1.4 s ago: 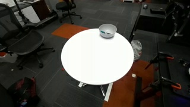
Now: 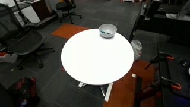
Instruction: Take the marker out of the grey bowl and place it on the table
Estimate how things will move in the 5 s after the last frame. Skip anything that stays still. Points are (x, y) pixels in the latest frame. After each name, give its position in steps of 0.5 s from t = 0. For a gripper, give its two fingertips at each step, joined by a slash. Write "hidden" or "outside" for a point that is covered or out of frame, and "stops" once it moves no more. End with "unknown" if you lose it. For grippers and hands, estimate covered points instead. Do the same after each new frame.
teal-capped marker: (106, 33) (106, 33) (106, 33) (106, 33) (106, 33) (106, 33) (106, 33) (106, 33) (106, 33) (106, 32) (107, 28)
gripper: (145, 15)/(144, 23) (130, 12)/(126, 19) (119, 17)/(114, 22) (114, 19)/(109, 24) (112, 22)/(107, 27) (110, 25)/(106, 30) (110, 27)/(105, 32) (109, 29)/(105, 34) (108, 31)/(105, 34) (107, 33)/(106, 34) (107, 28)/(106, 29)

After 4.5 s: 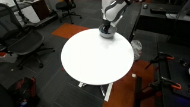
teal-capped marker: (106, 32) (107, 28) (110, 25) (115, 28) (119, 35) (118, 39) (117, 43) (115, 46) (116, 46) stops
gripper: (107, 33)/(106, 34) (107, 28)/(106, 29) (109, 24)/(108, 25) (113, 26)/(112, 27) (120, 34)/(118, 35) (118, 38)/(117, 38) (117, 42)/(115, 43) (115, 44)/(113, 45) (117, 42)/(109, 44) (118, 38)/(108, 41) (121, 34)/(111, 38)

